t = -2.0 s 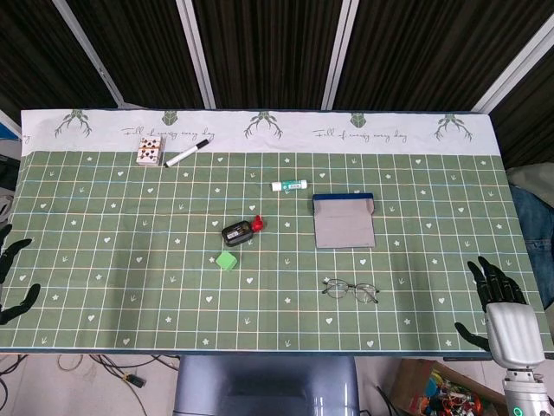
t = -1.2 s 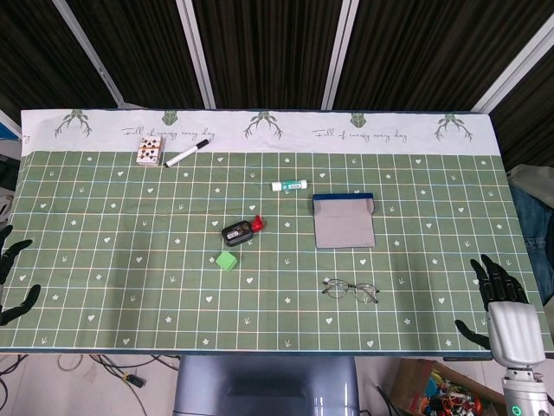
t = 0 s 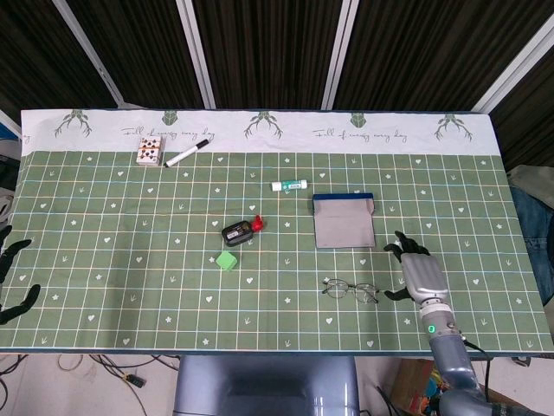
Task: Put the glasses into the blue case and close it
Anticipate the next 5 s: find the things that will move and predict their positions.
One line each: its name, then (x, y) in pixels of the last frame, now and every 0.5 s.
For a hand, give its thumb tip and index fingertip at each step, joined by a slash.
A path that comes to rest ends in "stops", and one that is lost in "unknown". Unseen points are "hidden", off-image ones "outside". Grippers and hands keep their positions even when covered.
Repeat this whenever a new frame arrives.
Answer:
wire-frame glasses: (351, 290) (351, 290) (351, 290) (351, 290) (351, 289) (350, 287) (350, 286) (349, 285) (347, 284) (351, 263) (352, 233)
right robot hand: (384, 292)/(383, 249) (357, 295)/(357, 262) (352, 287)/(353, 268) (348, 289)/(349, 272) (349, 285)/(351, 276) (350, 284)/(351, 279) (350, 283)/(351, 280) (349, 283)/(351, 280) (348, 283)/(350, 279) (350, 263)/(352, 260) (351, 234)/(353, 231)

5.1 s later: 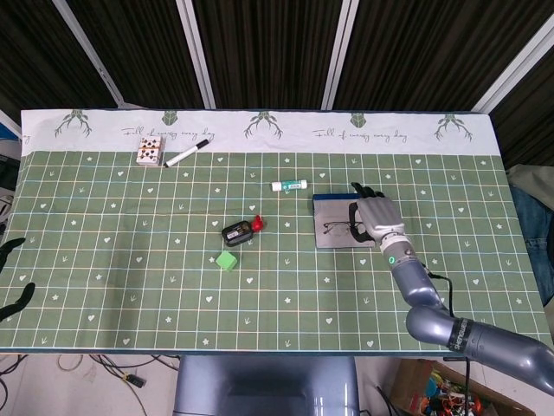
wire-frame glasses: (352, 227) (349, 209) (349, 213) stops
right robot hand: (351, 228)/(353, 224) (348, 208)/(350, 205) (348, 213)/(349, 210) (347, 212)/(348, 208) (345, 210)/(347, 206) (344, 212)/(345, 209) (345, 211)/(345, 207) (345, 210)/(336, 190) (358, 233)/(347, 201) (368, 249)/(359, 211) (360, 245)/(351, 212)

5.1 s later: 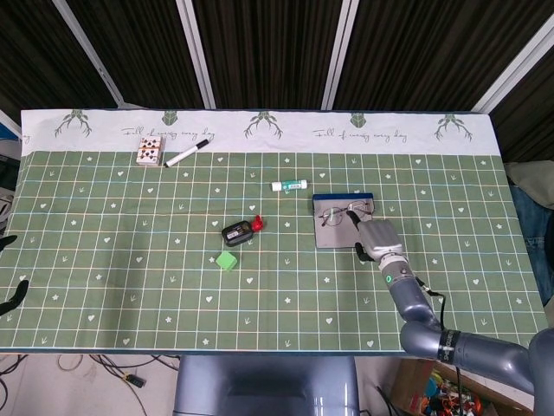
right robot hand: (357, 244)/(348, 211) (354, 237)/(343, 209) (353, 239)/(343, 210) (353, 239)/(342, 211) (353, 237)/(342, 210) (349, 235)/(339, 207) (349, 230)/(339, 203) (351, 226)/(341, 201) (351, 233)/(343, 200) (353, 250)/(347, 199) (355, 251)/(350, 199)

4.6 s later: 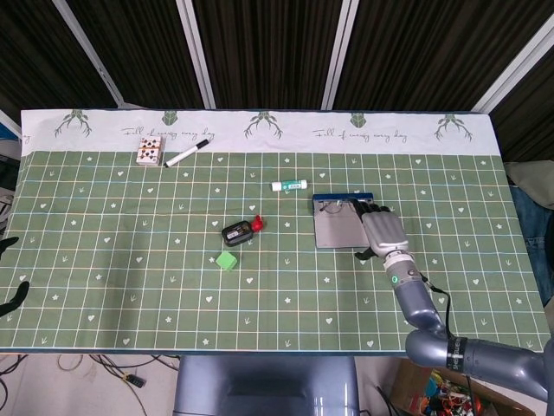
right robot hand: (356, 254)/(349, 199) (355, 250)/(350, 198) (349, 251)/(341, 204) (347, 252)/(339, 208) (347, 251)/(340, 210) (347, 250)/(340, 211) (346, 249)/(340, 212) (345, 248)/(341, 213) (345, 241)/(341, 213) (347, 245)/(343, 215) (348, 247)/(344, 215)

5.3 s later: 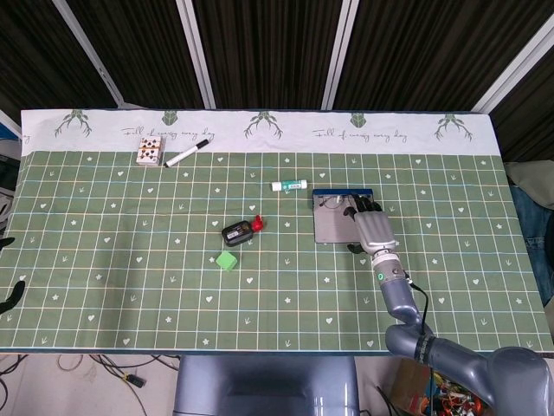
wire-frame glasses: (344, 201) (344, 201) (344, 199) (343, 192) (343, 187) (342, 186) (342, 186) (341, 188) (339, 201) (338, 216) (340, 224)
blue glasses case: (344, 216) (344, 215) (343, 212) (343, 205) (343, 194) (342, 191) (342, 191) (341, 192) (339, 205) (340, 219) (343, 225)
right robot hand: (348, 246)/(344, 214) (346, 245)/(342, 215) (344, 241)/(341, 213) (345, 230)/(342, 209) (345, 215)/(343, 195) (347, 207)/(346, 190) (344, 207)/(344, 200) (343, 210)/(344, 206) (343, 223)/(344, 219) (348, 234)/(349, 230) (354, 235)/(354, 230)

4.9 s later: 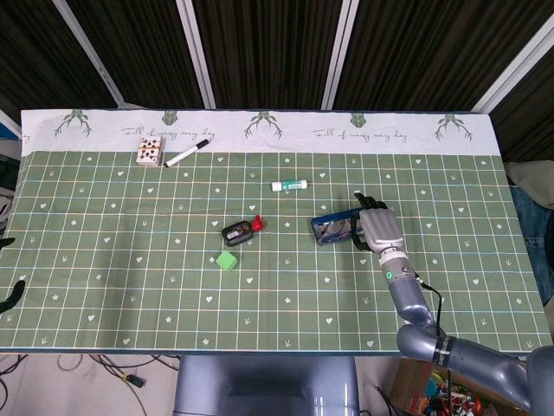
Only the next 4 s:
blue glasses case: (343, 225) (342, 219) (342, 216) (343, 213) (345, 211) (349, 207) stops
left robot hand: (23, 281)/(14, 239) (23, 281)/(14, 239) (22, 281)/(13, 238) (21, 281)/(11, 238) (21, 281)/(11, 237) (22, 281)/(12, 238) (22, 281)/(13, 238) (27, 281)/(20, 239) (33, 283)/(26, 241)
right robot hand: (354, 236)/(354, 231) (352, 231)/(351, 224) (351, 222)/(351, 215) (351, 214)/(351, 204) (353, 209)/(351, 198) (358, 205)/(350, 181) (360, 203)/(351, 170) (399, 245)/(405, 189) (434, 295)/(452, 234)

